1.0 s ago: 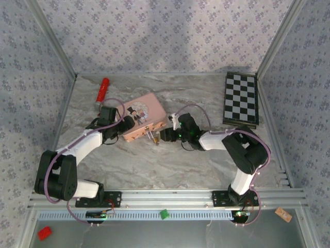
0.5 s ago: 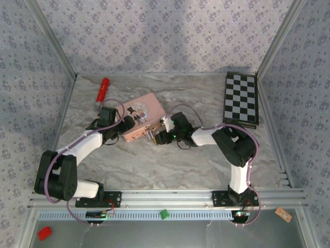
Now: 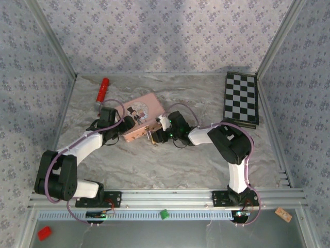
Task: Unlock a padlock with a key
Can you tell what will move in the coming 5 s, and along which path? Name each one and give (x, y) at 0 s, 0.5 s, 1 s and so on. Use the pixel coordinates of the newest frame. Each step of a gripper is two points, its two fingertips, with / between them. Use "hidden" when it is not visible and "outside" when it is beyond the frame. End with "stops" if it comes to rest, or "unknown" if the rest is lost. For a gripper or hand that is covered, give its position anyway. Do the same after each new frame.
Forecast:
pink case with cartoon lid: (142, 117) (142, 117) (142, 117) (143, 116) (148, 116) (151, 115) (151, 115) (151, 115) (151, 113) (151, 108) (151, 107)
small brass padlock with key: (153, 138) (153, 138) (152, 138) (153, 138) (160, 135) (163, 132) (164, 129) (168, 125) (187, 120) (207, 128) (209, 128)
robot's left gripper: (119, 128)/(131, 121) (120, 128)/(131, 121) (120, 129)/(131, 121) (123, 130)/(134, 121) (134, 133)/(145, 123) (137, 132)/(148, 122) (138, 131)/(149, 122) (138, 131)/(149, 122) (133, 126)/(145, 118) (132, 119)/(145, 113) (129, 118)/(143, 113)
robot's right gripper: (151, 135)/(154, 133) (149, 132)/(152, 130) (149, 131)/(149, 131) (152, 131)/(152, 131) (163, 127)/(163, 127) (166, 125)/(166, 125) (170, 121)/(170, 121) (174, 117)/(174, 117) (192, 114)/(192, 114) (210, 122)/(210, 122) (216, 123)/(216, 123)

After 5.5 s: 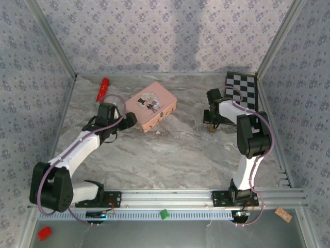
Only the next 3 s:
robot's left gripper: (117, 122)/(132, 116) (108, 125)/(123, 118) (91, 122)/(107, 113) (76, 141)/(89, 127) (82, 128)/(100, 122) (92, 122)/(110, 119) (90, 117)/(108, 115)
robot's right gripper: (212, 121)/(212, 121) (207, 121)/(212, 121) (199, 112)/(210, 111) (209, 117)/(230, 115) (228, 125)/(246, 128) (223, 119)/(241, 120) (221, 118)/(238, 118)

